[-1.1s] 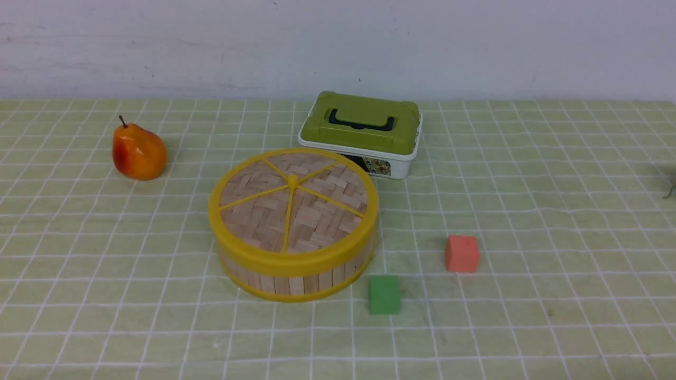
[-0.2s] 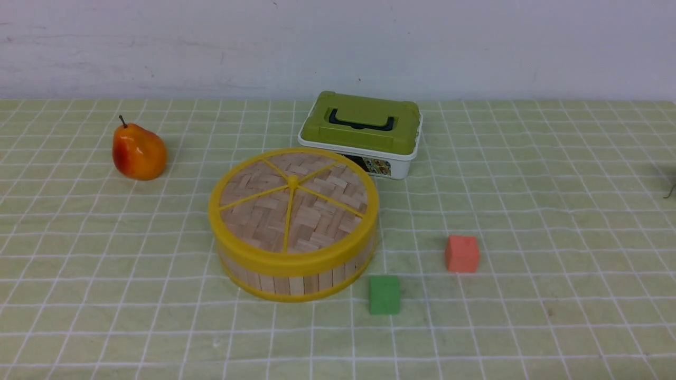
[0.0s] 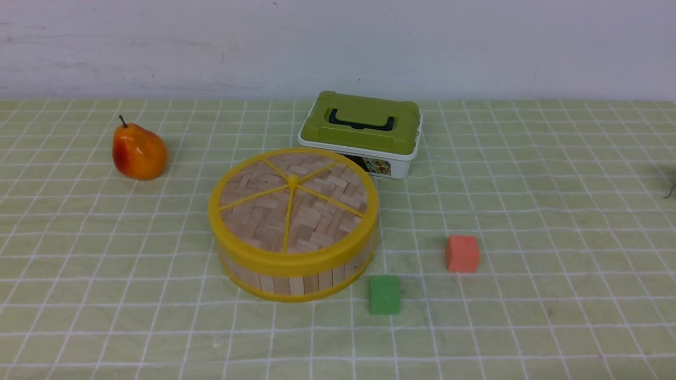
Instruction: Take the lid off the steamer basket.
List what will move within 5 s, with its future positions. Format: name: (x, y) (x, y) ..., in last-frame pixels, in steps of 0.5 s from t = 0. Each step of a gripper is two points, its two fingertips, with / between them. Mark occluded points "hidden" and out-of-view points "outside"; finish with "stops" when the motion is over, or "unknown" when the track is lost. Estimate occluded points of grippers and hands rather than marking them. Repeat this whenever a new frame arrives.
woven steamer lid with yellow rim: (294, 209) (294, 209) (294, 209) (294, 209) (294, 209) (294, 209) (294, 209) (294, 209) (291, 201) (248, 158) (66, 203)
robot's left gripper: outside outside outside outside (121, 177)/(122, 177) (282, 132)/(282, 132) (290, 165)/(316, 174) (289, 175)/(307, 180) (297, 177)/(306, 178) (266, 98)/(276, 100) (49, 174)/(62, 173)

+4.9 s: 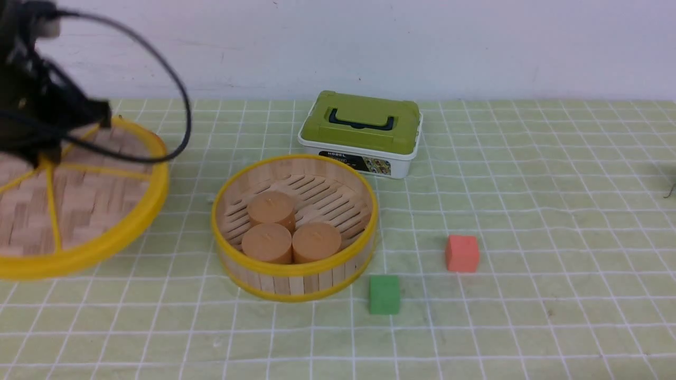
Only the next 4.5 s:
woven steamer lid with yellow rim: (61, 196) (100, 237) (127, 236) (129, 240) stops
robot's left gripper: (58, 147)/(71, 147) (93, 206)/(104, 206) (109, 191)/(130, 188) outside outside outside outside outside outside outside

